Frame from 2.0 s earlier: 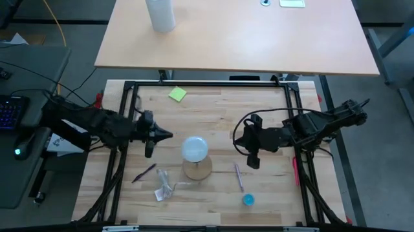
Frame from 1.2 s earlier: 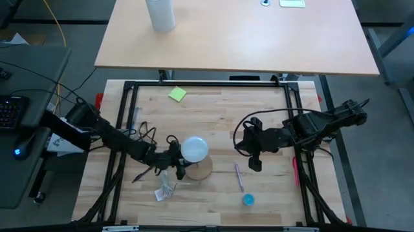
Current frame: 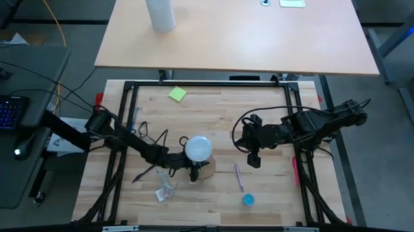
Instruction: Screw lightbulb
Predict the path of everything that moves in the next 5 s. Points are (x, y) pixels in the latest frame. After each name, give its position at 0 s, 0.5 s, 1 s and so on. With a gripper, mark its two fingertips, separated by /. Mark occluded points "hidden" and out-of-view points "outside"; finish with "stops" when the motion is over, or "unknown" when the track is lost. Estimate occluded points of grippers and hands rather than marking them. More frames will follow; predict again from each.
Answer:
white bulb lamp with round wooden base: (200, 158) (215, 136) (222, 142) stops
bundled power cord with tag: (165, 186) (208, 189) stops
robot's left gripper: (208, 159)/(209, 162) (223, 148)/(223, 149) (227, 147)/(227, 147) stops
robot's right gripper: (235, 143)/(235, 143) (243, 133)/(243, 133) (225, 137)/(225, 137) (222, 139)/(222, 139) (230, 137)/(230, 137) (253, 129)/(253, 129) (233, 147)/(233, 147) (232, 155)/(232, 155) (233, 156)/(233, 156) (235, 155)/(235, 155) (230, 158)/(230, 158)

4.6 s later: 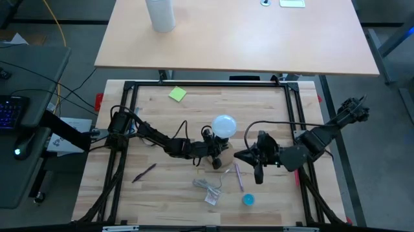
robot's left gripper: (227, 146)/(227, 147) (227, 146)/(227, 147) (227, 146)/(227, 147) (227, 146)/(227, 147) (226, 147)/(226, 147) (226, 148)/(226, 149) (224, 150)/(227, 157) (212, 148)/(213, 158) (196, 123)/(199, 132) (219, 108)/(219, 108) (222, 122)/(222, 122)
robot's right gripper: (235, 154)/(235, 154) (229, 157)/(229, 157) (220, 146)/(220, 146) (224, 138)/(224, 138) (230, 136)/(230, 136) (254, 128)/(254, 128) (254, 131)/(254, 131) (255, 132)/(255, 132) (256, 146)/(256, 146) (225, 155)/(225, 155) (225, 145)/(225, 145)

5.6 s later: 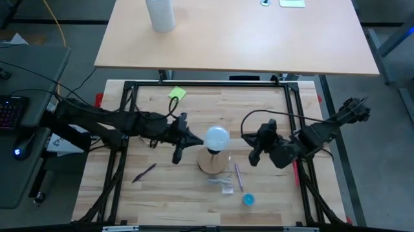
bundled power cord with tag: (223, 184) (227, 184) (227, 184) (231, 169) (235, 155) (235, 155) (233, 153) (234, 152) stops
robot's left gripper: (203, 143)/(203, 143) (195, 120)/(195, 120) (210, 131)/(210, 131) (192, 143)/(192, 143) (179, 141)/(179, 141) (185, 142)/(185, 142) (191, 136)/(191, 136) (206, 142)/(206, 142) (205, 132)/(205, 132) (204, 134)/(204, 134) (198, 124)/(198, 124)
robot's right gripper: (242, 136)/(242, 136) (234, 156)/(234, 156) (218, 150)/(218, 150) (227, 131)/(227, 131) (240, 146)/(240, 146) (213, 157)/(215, 148) (206, 152)/(212, 141) (202, 143)/(209, 135) (204, 133)/(210, 125) (203, 145)/(208, 137) (208, 152)/(213, 141)

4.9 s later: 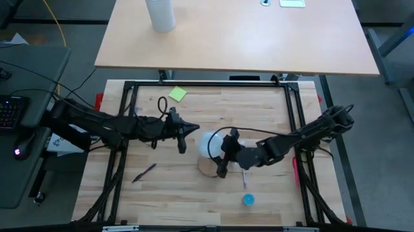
white bulb lamp with round wooden base: (212, 154) (212, 155) (212, 155) (212, 155) (212, 155) (216, 156) (225, 159) (229, 160) stops
bundled power cord with tag: (235, 150) (235, 150) (235, 150) (235, 150) (235, 150) (238, 151) (245, 152) (249, 152) stops
robot's left gripper: (200, 127)/(200, 127) (189, 115)/(189, 115) (186, 133)/(186, 133) (189, 147)/(189, 147) (195, 155)/(195, 155) (206, 158)/(206, 158) (221, 164)/(221, 164) stops
robot's right gripper: (205, 153)/(210, 142) (220, 156)/(223, 144) (245, 143)/(248, 131) (243, 124)/(243, 123) (224, 148)/(222, 137) (224, 148)/(222, 138) (224, 145)/(221, 134) (229, 139)/(227, 128) (230, 141)/(228, 130) (232, 144)/(231, 138) (240, 145)/(240, 145)

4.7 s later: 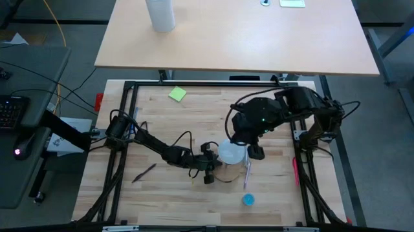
robot's right gripper: (232, 143)/(232, 142) (239, 145)/(239, 145) (237, 141)/(237, 141) (240, 150)/(240, 150) (243, 159)/(243, 159) (244, 146)/(244, 146) stops

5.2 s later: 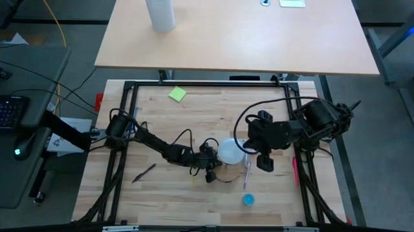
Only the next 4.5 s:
robot's left gripper: (222, 164)/(222, 164) (212, 160)/(213, 161) (206, 130)/(207, 133) (208, 147)/(208, 147) (224, 170)/(224, 170) (235, 169)/(235, 169) (235, 168)/(235, 168) (231, 167)/(231, 167) (230, 165)/(230, 165) (228, 173)/(228, 173)
robot's right gripper: (245, 146)/(245, 146) (246, 145)/(246, 145) (244, 144)/(244, 144) (244, 132)/(244, 132) (237, 131)/(237, 131) (235, 137)/(235, 137) (239, 137)/(239, 137) (236, 138)/(236, 138) (236, 133)/(236, 133) (237, 125)/(237, 125)

